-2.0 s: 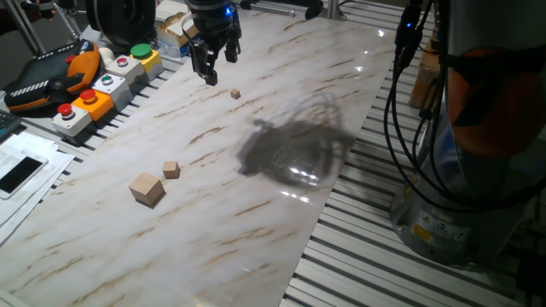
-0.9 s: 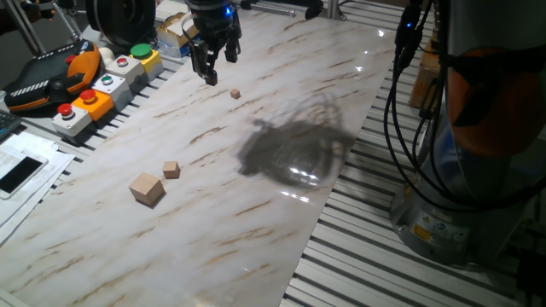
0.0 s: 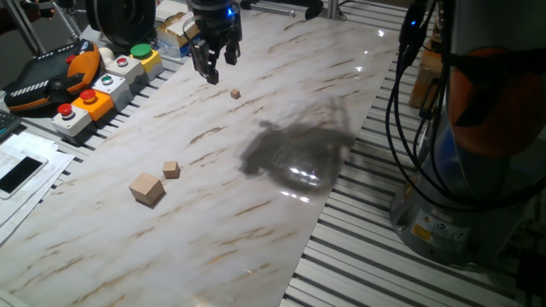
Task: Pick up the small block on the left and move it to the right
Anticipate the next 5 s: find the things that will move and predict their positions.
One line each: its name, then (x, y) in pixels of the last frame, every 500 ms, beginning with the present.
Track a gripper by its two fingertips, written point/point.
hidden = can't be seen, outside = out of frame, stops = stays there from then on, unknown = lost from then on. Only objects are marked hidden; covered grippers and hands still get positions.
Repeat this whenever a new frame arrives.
gripper: (214, 80)/(231, 64) (219, 77)/(226, 71) (222, 74)/(222, 74) (223, 76)/(223, 75) (223, 74)/(223, 74) (227, 69)/(227, 69) (231, 68)/(231, 68) (233, 71)/(233, 71) stops

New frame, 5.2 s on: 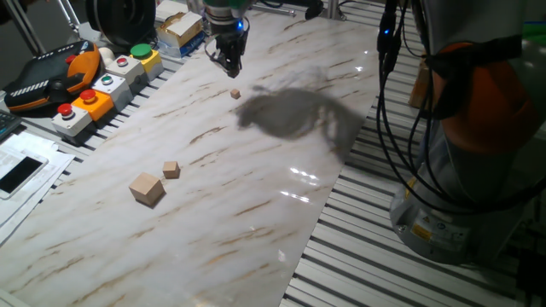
gripper: (233, 73)/(233, 73) (233, 77)/(233, 77) (229, 83)/(235, 78) (226, 90)/(238, 78) (228, 93)/(240, 82) (228, 95)/(241, 83) (229, 97)/(242, 86) (229, 98)/(242, 87) (230, 97)/(240, 88) (233, 95)/(237, 91) (226, 92)/(231, 88)

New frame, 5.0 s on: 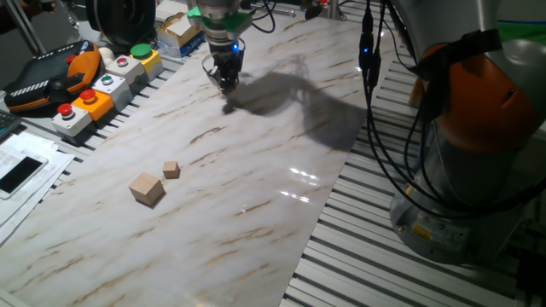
small wooden cube: (229, 90) (216, 95) (211, 107) (207, 118) (206, 120) (204, 121) (200, 126) (194, 142) (194, 156) (197, 167) (198, 170)
gripper: (226, 92)/(231, 88) (215, 96)/(220, 91) (211, 106)/(215, 102) (205, 120)/(209, 115) (205, 120)/(209, 115) (205, 120)/(209, 115) (200, 124)/(204, 119) (194, 140)/(199, 135) (193, 154)/(198, 148) (195, 167)/(200, 161) (194, 170)/(200, 164)

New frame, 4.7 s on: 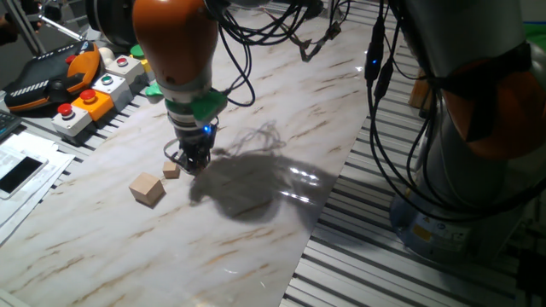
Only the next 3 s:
gripper: (195, 168)/(200, 163) (194, 170)/(200, 164) (187, 170)/(204, 154) (187, 145)/(204, 130) (200, 114)/(205, 110) (208, 103)/(208, 102) (213, 94)/(213, 94)

